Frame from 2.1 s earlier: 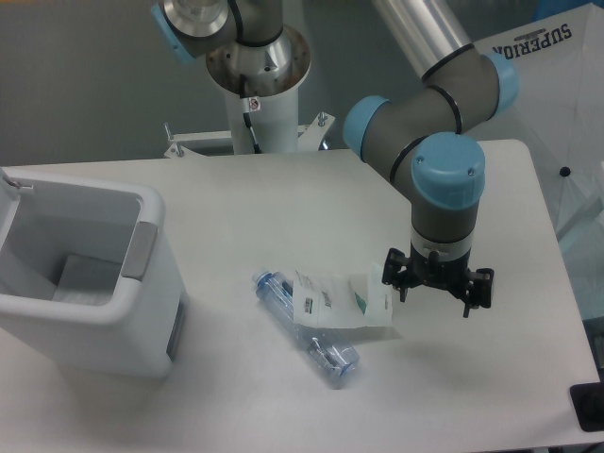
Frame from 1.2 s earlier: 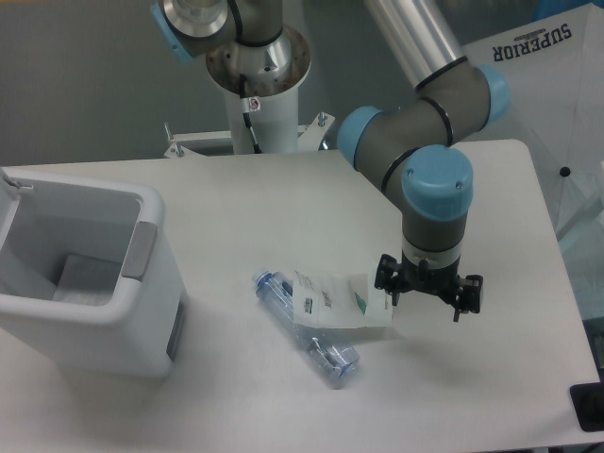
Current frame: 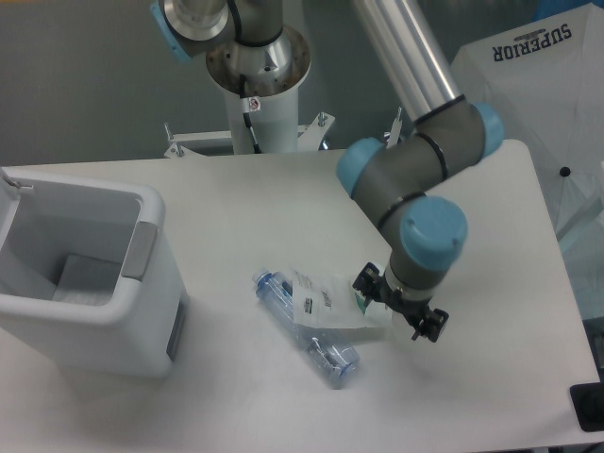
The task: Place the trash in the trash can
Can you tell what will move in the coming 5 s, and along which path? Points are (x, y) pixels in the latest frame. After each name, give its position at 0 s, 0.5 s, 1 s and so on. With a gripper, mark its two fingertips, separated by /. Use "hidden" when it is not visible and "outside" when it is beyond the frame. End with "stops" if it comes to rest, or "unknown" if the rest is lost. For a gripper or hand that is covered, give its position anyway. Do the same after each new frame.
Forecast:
white plastic wrapper: (343, 300) (341, 300) (340, 301) (338, 301) (333, 301) (328, 300) (318, 303) (289, 301) (202, 252) (84, 230) (46, 242)
gripper: (415, 331)/(371, 301) (388, 340)/(350, 303) (369, 333)/(339, 292) (350, 322)/(333, 297) (341, 304)/(341, 304) (351, 300)/(351, 300) (349, 301)/(349, 301) (327, 292)/(327, 292) (251, 249)/(251, 249) (116, 228)/(116, 228) (62, 242)/(62, 242)

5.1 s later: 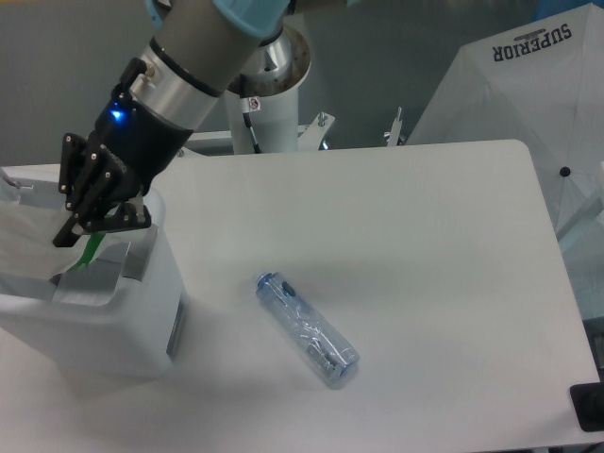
white plastic wrapper: (42, 243) (63, 288) (92, 284) stops
gripper: (60, 243)/(60, 243) (66, 260)/(43, 222) (118, 265)/(75, 209) (270, 306)/(206, 260) (349, 343)/(288, 315) (358, 352)/(299, 337) (361, 346)/(306, 335) (358, 344)/(306, 343) (366, 337)/(317, 350) (368, 341)/(321, 358) (360, 351)/(314, 369)

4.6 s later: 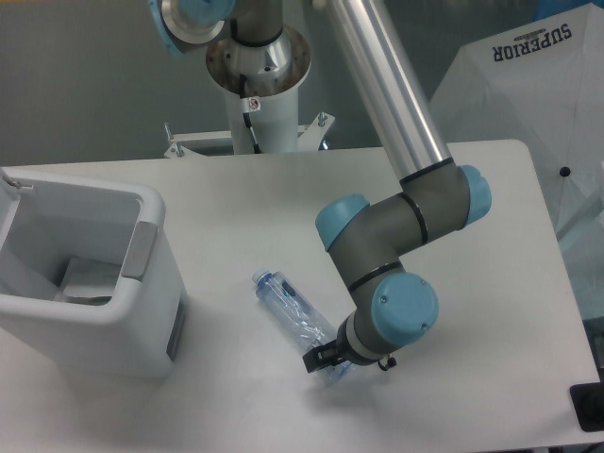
clear plastic bottle: (306, 327) (303, 327) (315, 321) (320, 327) (312, 345) (226, 296) (140, 247) (70, 227) (27, 219) (32, 226) (44, 247)
gripper: (367, 346)/(320, 363) (358, 351)/(313, 368) (344, 356)/(315, 367) (348, 361)/(319, 371) (348, 381)/(311, 386) (289, 344)/(239, 333) (186, 280)/(123, 249) (44, 262)/outside outside outside (24, 270)/outside

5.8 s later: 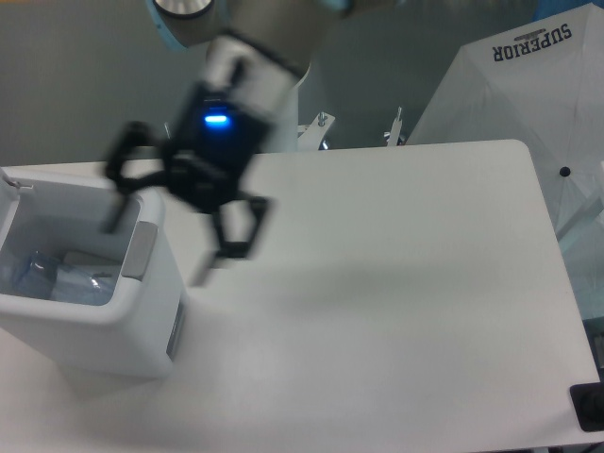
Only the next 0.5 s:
gripper: (194, 281)/(116, 233) (431, 305)/(354, 278)

